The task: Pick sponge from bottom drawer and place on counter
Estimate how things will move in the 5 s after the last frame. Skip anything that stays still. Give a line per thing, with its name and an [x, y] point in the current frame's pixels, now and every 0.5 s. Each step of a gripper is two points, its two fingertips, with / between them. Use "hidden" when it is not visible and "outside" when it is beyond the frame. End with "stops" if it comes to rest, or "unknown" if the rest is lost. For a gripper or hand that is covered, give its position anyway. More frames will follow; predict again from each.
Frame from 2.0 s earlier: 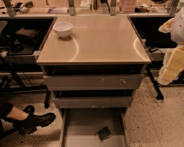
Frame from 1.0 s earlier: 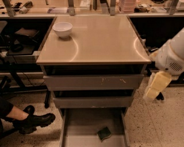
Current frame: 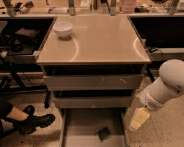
robot gripper with yellow padded fingers: [131, 129]/[137, 96] [131, 121]/[146, 95] [131, 115]/[150, 91] [126, 115]/[146, 92] [118, 121]/[138, 98] [111, 127]/[131, 105] [110, 129]/[129, 107] [111, 129]/[129, 109] [114, 134]/[130, 114] [115, 137]/[129, 119] [111, 140]/[124, 123]

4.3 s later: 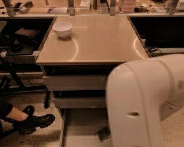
robot gripper with yellow padded fingers: [116, 137]/[131, 118] [112, 139]/[126, 122] [108, 141]/[120, 125] [103, 141]/[116, 125] [101, 140]/[115, 122] [99, 137]/[114, 122] [96, 135]/[112, 121] [95, 135]/[111, 121] [95, 135]/[111, 122] [95, 139]/[111, 127] [95, 140]/[111, 128]

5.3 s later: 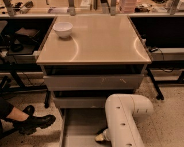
green and yellow sponge: [104, 134] [104, 133] [104, 133] [104, 130] [104, 123] [105, 117] [106, 112] [108, 108] [114, 105] [116, 100] [118, 95]
robot gripper with yellow padded fingers: [95, 139]/[110, 129] [97, 137]/[109, 130] [98, 136]/[109, 130] [98, 134]/[109, 127] [98, 127]/[111, 119] [98, 121]/[112, 112] [98, 116]/[113, 107] [100, 112]/[116, 102] [104, 109]/[123, 98] [105, 104]/[126, 93] [106, 99]/[129, 88]

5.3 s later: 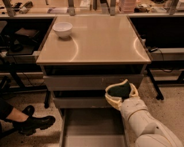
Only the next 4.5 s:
green and yellow sponge: [119, 92] [118, 72] [115, 57] [109, 44] [110, 39] [113, 36] [118, 32] [110, 38] [110, 41] [110, 41]
robot gripper with yellow padded fingers: [106, 96]/[131, 85] [105, 76]/[132, 66] [102, 62]/[128, 51] [97, 49]/[122, 39] [98, 43]/[122, 34] [101, 40]/[125, 32] [108, 35]/[127, 30] [101, 41]/[118, 36] [102, 43]/[118, 38] [101, 43]/[118, 37]

